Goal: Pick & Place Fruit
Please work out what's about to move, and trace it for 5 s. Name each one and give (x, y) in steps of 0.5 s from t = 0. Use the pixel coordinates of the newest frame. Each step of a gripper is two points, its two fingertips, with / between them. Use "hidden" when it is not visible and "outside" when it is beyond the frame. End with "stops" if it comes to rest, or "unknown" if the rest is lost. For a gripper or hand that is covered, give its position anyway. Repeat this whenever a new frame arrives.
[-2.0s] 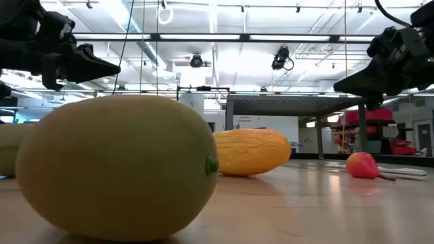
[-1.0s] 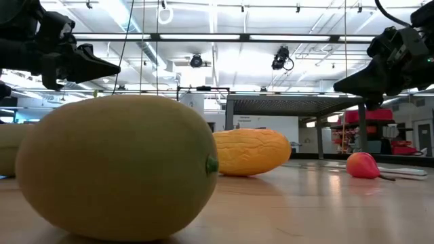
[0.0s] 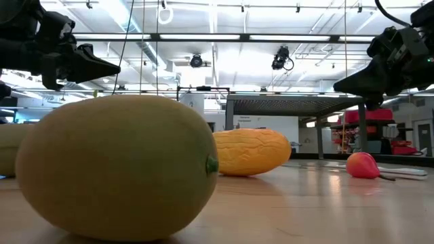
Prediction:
robot's left gripper: (120, 71)/(120, 72) (120, 71)/(120, 72) (120, 71)/(120, 72) (120, 71)/(120, 72) (121, 66)/(120, 68) (121, 66)/(120, 68) (116, 62)/(115, 61) (119, 49)/(118, 48) (123, 66)/(122, 65) (134, 86)/(133, 80) (103, 115)/(102, 111)
robot's right gripper: (334, 88)/(334, 88) (334, 88)/(334, 88) (334, 88)/(334, 88) (334, 88)/(334, 88) (334, 88)/(334, 88) (341, 87)/(341, 87) (334, 78)/(334, 78) (328, 66)/(328, 66) (327, 71)/(327, 71) (325, 84)/(325, 84) (327, 97)/(327, 97)

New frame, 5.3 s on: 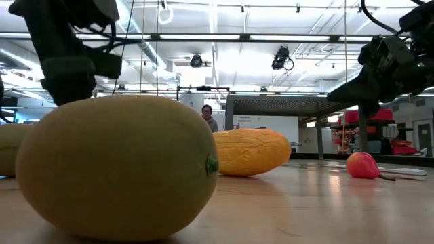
robot's left gripper: (85, 134)/(86, 134) (72, 140)/(76, 142) (97, 130)/(102, 131) (142, 98)/(147, 100) (167, 100)/(174, 98) (177, 117)/(183, 118) (173, 125)/(179, 126) (169, 138)/(175, 141) (169, 140)/(169, 140) (170, 111)/(170, 111) (159, 91)/(159, 91)
robot's right gripper: (327, 98)/(327, 98) (326, 98)/(326, 98) (326, 98)/(326, 98) (326, 99)/(326, 99) (325, 99)/(325, 99) (325, 100)/(325, 100) (325, 103)/(325, 103) (325, 103)/(325, 103) (325, 103)/(325, 103) (321, 77)/(321, 77) (294, 41)/(294, 41)

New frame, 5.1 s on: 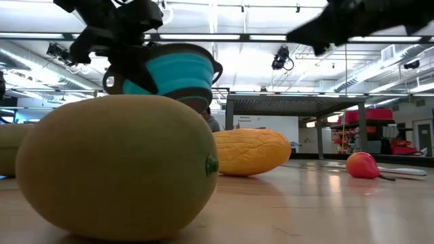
teal collapsible colander: (166, 79) (166, 77) (163, 85) (169, 91) (188, 56) (208, 41) (238, 42) (250, 65) (253, 71) (255, 73) (259, 77)
robot's left gripper: (157, 93)/(157, 93) (150, 90)/(150, 90) (137, 107)/(137, 107) (138, 109)/(138, 109) (163, 75)/(163, 75) (193, 59)/(193, 59) (230, 50)/(230, 50) (248, 72)/(248, 72) (248, 83)/(248, 83) (251, 81)/(250, 81) (251, 80)/(248, 83)
robot's right gripper: (284, 37)/(284, 37) (233, 26)/(233, 27) (216, 12)/(216, 13) (203, 12)/(204, 22) outside/(220, 6) outside (306, 26)/(295, 39) (333, 52)/(315, 63) (324, 63)/(306, 72) stops

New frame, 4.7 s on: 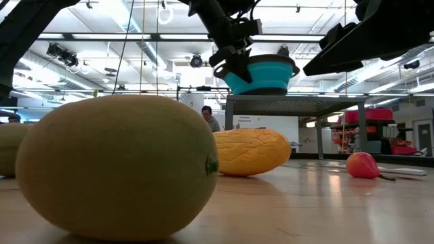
robot's left gripper: (251, 80)/(250, 82) (253, 78)/(251, 81) (254, 70)/(252, 76) (236, 38)/(235, 41) (208, 38)/(210, 35) (201, 34)/(203, 30) (198, 30)/(200, 26) (199, 23)/(200, 18) (197, 33)/(198, 28) (197, 39)/(197, 33) (197, 37)/(198, 32)
robot's right gripper: (322, 63)/(305, 72) (320, 63)/(304, 72) (320, 63)/(304, 72) (316, 64)/(303, 74) (308, 84)/(302, 90) (314, 120)/(314, 121) (332, 152)/(334, 151) (330, 146)/(328, 146) (311, 117)/(312, 116) (345, 135)/(344, 130) (390, 164)/(391, 157)

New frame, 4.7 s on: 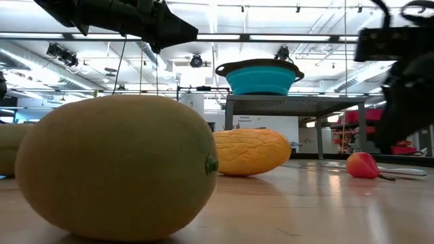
robot's right gripper: (378, 148)/(375, 142) (380, 166)/(383, 160) (374, 160)/(376, 155) (360, 168)/(365, 163) (380, 169)/(384, 160) (378, 162)/(381, 153) (369, 141)/(373, 136) (348, 155)/(354, 153) (341, 159)/(347, 155) (345, 172)/(351, 169) (347, 173)/(350, 172)

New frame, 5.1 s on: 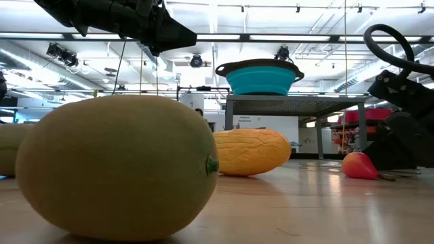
white-handled knife: (355, 167) (355, 168) (355, 164) (358, 113) (368, 77) (366, 67) (352, 69) (342, 74) (328, 79) (325, 89) (318, 94)
robot's right gripper: (347, 174)/(350, 172) (349, 174)/(350, 173) (347, 162)/(348, 161) (354, 109)/(355, 109) (370, 72)/(371, 72) (370, 64)/(372, 64) (355, 68)/(358, 68) (342, 72)/(346, 73) (328, 78)/(331, 78) (326, 88)/(329, 88) (314, 94)/(317, 94)

